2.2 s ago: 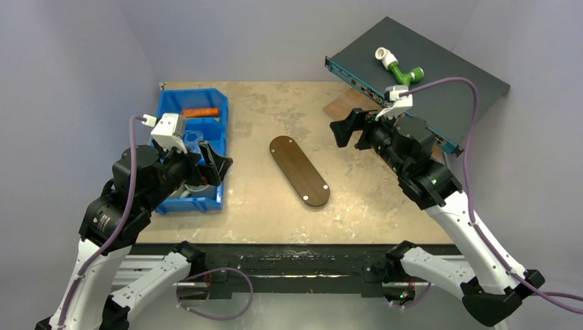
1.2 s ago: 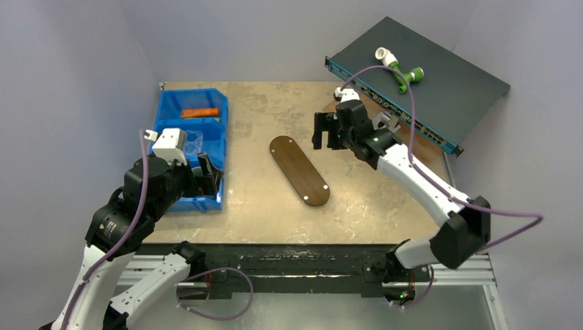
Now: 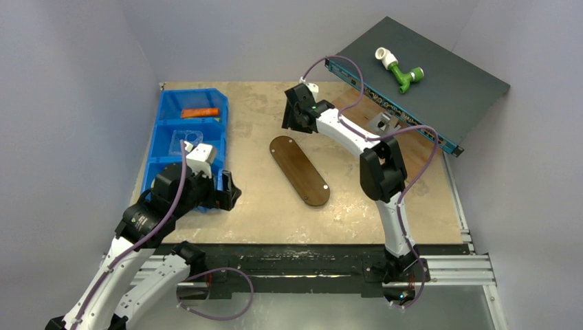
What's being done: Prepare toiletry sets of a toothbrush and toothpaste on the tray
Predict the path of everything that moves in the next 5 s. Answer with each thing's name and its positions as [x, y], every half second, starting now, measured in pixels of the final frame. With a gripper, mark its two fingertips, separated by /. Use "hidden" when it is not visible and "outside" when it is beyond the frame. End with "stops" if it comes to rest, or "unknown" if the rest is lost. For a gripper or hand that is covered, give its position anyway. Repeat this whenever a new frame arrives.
oval wooden tray: [300, 170] [300, 170] [299, 172] [297, 177] [295, 186] [299, 199] [302, 211] stops
robot's right gripper: [287, 126]/[301, 129] [290, 133]/[301, 135] [286, 134]/[296, 136] [274, 141]/[284, 142] [263, 156]/[273, 154] [263, 178]/[272, 173] [263, 198]/[271, 192] [265, 204]/[273, 197] [284, 184]/[294, 179] [309, 191]/[320, 188] [315, 197]/[324, 194]

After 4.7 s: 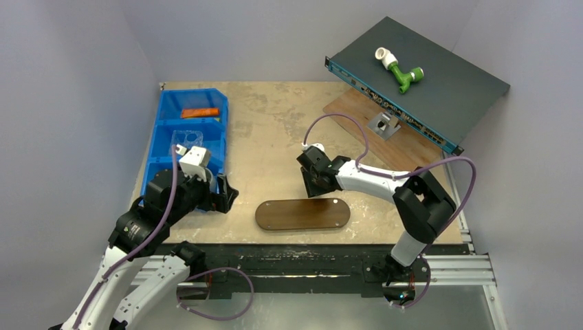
blue divided bin: [189, 149] [189, 149] [189, 149] [189, 149] [189, 149] [189, 149] [189, 149] [189, 149] [191, 148] [204, 143] [235, 137]
grey mug: [200, 183] [200, 183] [200, 183] [200, 183] [200, 183] [200, 183] [200, 183] [200, 183] [197, 183] [197, 177] [210, 165]
light green mug: hidden hidden hidden hidden [169, 186] [169, 186] [169, 186] [169, 186] [168, 183] [170, 170] [190, 149]
clear plastic holder: [187, 143] [187, 143] [187, 143] [187, 143] [187, 143] [187, 143] [187, 143] [187, 143] [191, 141] [204, 137] [235, 132]
orange toothpaste tube: [200, 113] [200, 113] [200, 113] [200, 113] [200, 113] [200, 113] [200, 113] [200, 113] [208, 111] [231, 110] [276, 114]
green toothpaste tube: [202, 120] [202, 120] [202, 120] [202, 120] [202, 120] [202, 120] [202, 120] [202, 120] [208, 119] [228, 119] [269, 122]
robot's left gripper: [210, 183]/[237, 191] [210, 183]/[237, 191] [203, 187]/[232, 188] [190, 184]/[217, 172] [182, 181]/[200, 160] [180, 175]/[190, 155] [180, 164]/[187, 148] [186, 166]/[191, 156] [187, 164]/[191, 157] [190, 157]/[195, 150] [217, 144]/[223, 140]
robot's right gripper: [311, 193]/[322, 191] [315, 197]/[325, 195] [313, 188]/[323, 186] [307, 175]/[319, 172] [304, 171]/[316, 168] [303, 172]/[316, 169] [303, 175]/[316, 172] [304, 177]/[317, 173] [305, 177]/[317, 174] [306, 173]/[318, 170] [309, 175]/[322, 172]

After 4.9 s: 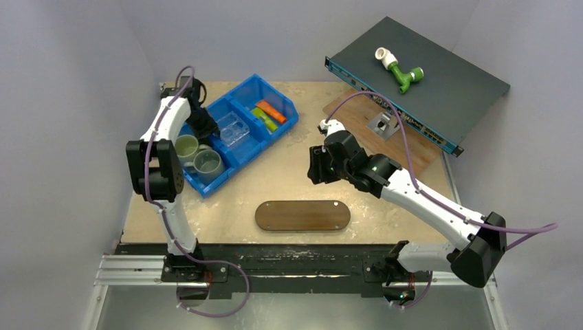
blue divided bin: [231, 136] [253, 142] [277, 144] [282, 143] stops
grey mug: [208, 165] [219, 166] [238, 162] [244, 159] stops
light green mug: [187, 149] [203, 145] [229, 139] [235, 136] stops
clear plastic holder: [231, 130] [252, 137] [278, 140] [285, 140] [286, 140] [286, 141] hidden hidden hidden [286, 141] [286, 141]
orange toothpaste tube: [271, 111] [298, 126] [327, 140] [333, 142] [335, 143] [336, 145] hidden hidden hidden [336, 145] [336, 145]
green toothpaste tube: [264, 119] [288, 133] [316, 145] [322, 146] stops
robot's left gripper: [213, 144]/[220, 140] [232, 147]/[239, 145] [254, 146]/[261, 145] [262, 143]/[268, 143] [262, 143]/[268, 143] [261, 143]/[268, 143] [250, 122]/[266, 123] [222, 131]/[248, 133] [197, 163]/[229, 165] [189, 180]/[220, 181] [194, 188]/[224, 191]
robot's right gripper: [309, 174]/[321, 171] [312, 177]/[324, 174] [315, 178]/[328, 175] [317, 180]/[330, 177] [317, 180]/[330, 177] [316, 178]/[331, 175] [305, 163]/[321, 161] [291, 153]/[305, 150] [258, 153]/[271, 149] [234, 164]/[246, 158] [233, 168]/[243, 162]

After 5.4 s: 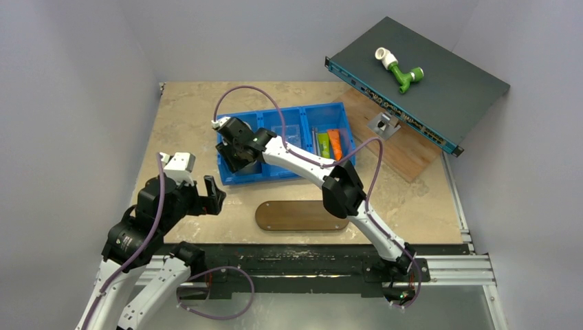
grey mug: [245, 159] [245, 159] [244, 156] [242, 148] [260, 159] [271, 186] [270, 202] [268, 211] stops
robot's left gripper: [195, 190]/[224, 193] [195, 190]/[224, 193] [193, 190]/[223, 193] [189, 190]/[219, 191] [184, 189]/[215, 190] [176, 190]/[208, 188] stops
robot's right gripper: [231, 169]/[240, 163] [236, 168]/[236, 167] [236, 166]/[237, 166] [232, 148]/[232, 148] [253, 163]/[253, 162] [270, 193]/[271, 192] [270, 215]/[270, 213] [267, 223]/[267, 222] stops

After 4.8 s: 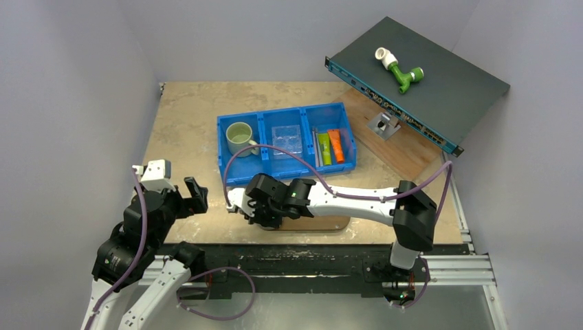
robot's right gripper: [264, 223]/[264, 222] [265, 225]/[265, 224] [264, 225]/[264, 224] [264, 224]/[264, 223] [264, 221]/[264, 221] [264, 222]/[266, 215] [259, 205]/[264, 193] [236, 159]/[244, 145] [232, 144]/[242, 131] [233, 150]/[240, 139] [230, 152]/[237, 141]

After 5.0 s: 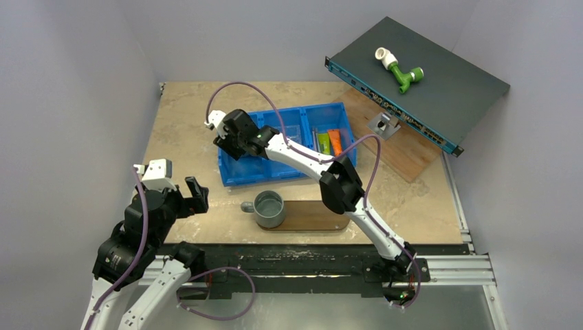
light green mug: hidden [240, 139] [240, 139] [240, 142] [240, 143] [241, 140] [242, 135] [256, 138] [283, 159] [308, 187] [330, 211]
robot's right gripper: [230, 152]/[237, 141] [231, 149]/[237, 141] [231, 149]/[235, 142] [232, 147]/[233, 145] [230, 148]/[231, 147] [233, 147]/[233, 147] [232, 134]/[232, 134] [247, 135]/[247, 134] [290, 160]/[290, 160] [312, 193]/[312, 193] [322, 206]/[322, 206]

